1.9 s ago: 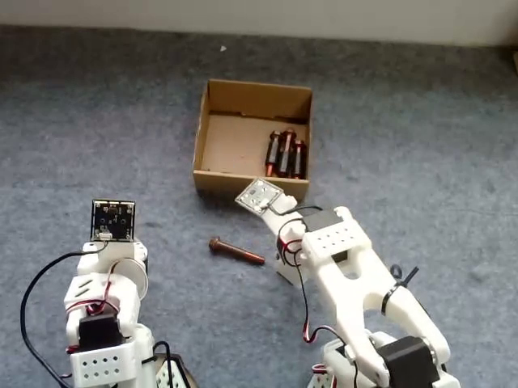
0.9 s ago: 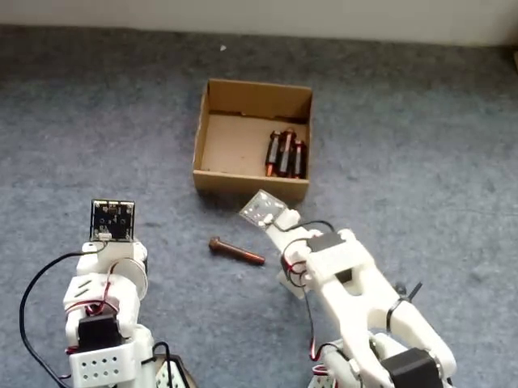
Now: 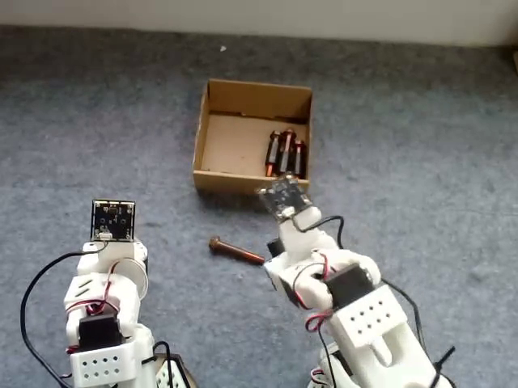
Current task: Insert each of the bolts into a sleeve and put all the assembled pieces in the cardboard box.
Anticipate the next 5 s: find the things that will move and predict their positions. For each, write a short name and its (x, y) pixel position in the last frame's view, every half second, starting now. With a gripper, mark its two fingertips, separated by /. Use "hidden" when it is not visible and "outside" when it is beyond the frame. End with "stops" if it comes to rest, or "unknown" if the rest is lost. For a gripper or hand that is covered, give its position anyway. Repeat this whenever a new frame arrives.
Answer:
copper-colored bolt: (236, 251) (236, 251) (236, 251) (236, 251) (237, 249) (241, 241) (234, 241) (223, 239) (198, 228) (185, 211) (173, 195)
black sleeve: (278, 254) (312, 226) (326, 219) (331, 216) (331, 216) (331, 217) (331, 217) (327, 217) (309, 223) (290, 237) (261, 245)
left gripper: (124, 253)/(137, 252) (124, 246)/(139, 244) (147, 235)/(165, 237) (186, 241)/(209, 244) (212, 245)/(235, 247) (221, 237)/(241, 239) (223, 234)/(239, 236) (218, 230)/(230, 231) (191, 215)/(204, 216) (177, 200)/(191, 200) (162, 180)/(179, 178)
right gripper: (274, 262)/(287, 254) (301, 225)/(319, 230) (314, 217)/(332, 224) (320, 213)/(337, 222) (320, 214)/(337, 222) (320, 214)/(337, 223) (320, 214)/(337, 223) (316, 215)/(333, 223) (297, 222)/(316, 227) (279, 238)/(298, 241) (250, 250)/(268, 246)

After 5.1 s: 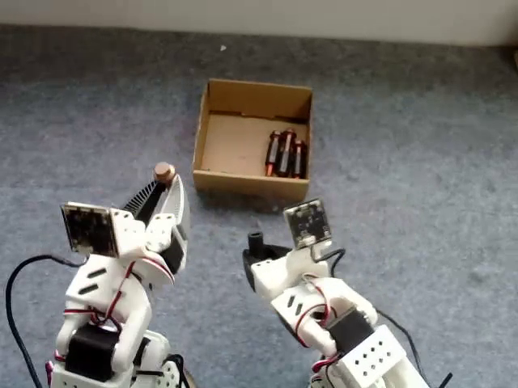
copper-colored bolt: (172, 192) (194, 198) (200, 200) (206, 207) (211, 216) (218, 231) (232, 230) (272, 190) (266, 143) (240, 129) (235, 146)
black sleeve: (257, 246) (228, 240) (221, 241) (220, 241) (220, 241) (221, 240) (231, 232) (272, 193) (264, 147) (240, 127) (235, 143)
left gripper: (160, 178)/(177, 175) (182, 185)/(200, 181) (189, 187)/(207, 184) (194, 199)/(216, 200) (200, 215)/(226, 219) (180, 210)/(212, 213) (142, 207)/(173, 204) (137, 221)/(147, 218) stops
right gripper: (246, 251)/(264, 247) (217, 245)/(236, 234) (209, 246)/(227, 232) (208, 246)/(226, 231) (209, 244)/(228, 231) (209, 244)/(228, 230) (219, 234)/(238, 223) (258, 192)/(280, 188) (250, 146)/(273, 141) (229, 131)/(249, 127) (226, 143)/(245, 140)

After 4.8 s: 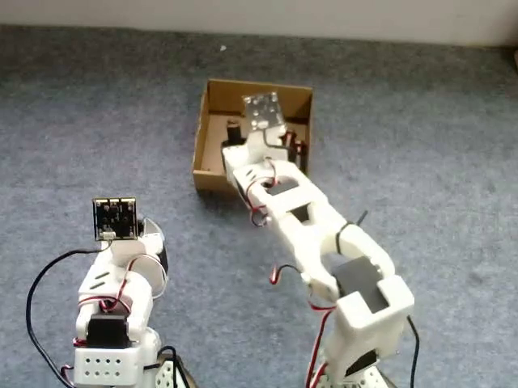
copper-colored bolt: (235, 143) (236, 153) (238, 162) stops
black sleeve: (235, 140) (235, 150) (236, 161) stops
left gripper: (137, 221)/(147, 218) (137, 221)/(147, 218) (137, 221)/(147, 218) (137, 221)/(147, 218) (137, 221)/(147, 218) (138, 221)/(149, 218) (150, 245)/(160, 245) (152, 281)/(161, 283) (151, 289)/(160, 291) stops
right gripper: (224, 145)/(243, 141) (231, 141)/(248, 138) (237, 137)/(254, 135) (276, 172)/(283, 170) (309, 199)/(315, 198) (315, 245)/(322, 243) (324, 269)/(331, 267) (326, 272)/(333, 271) stops

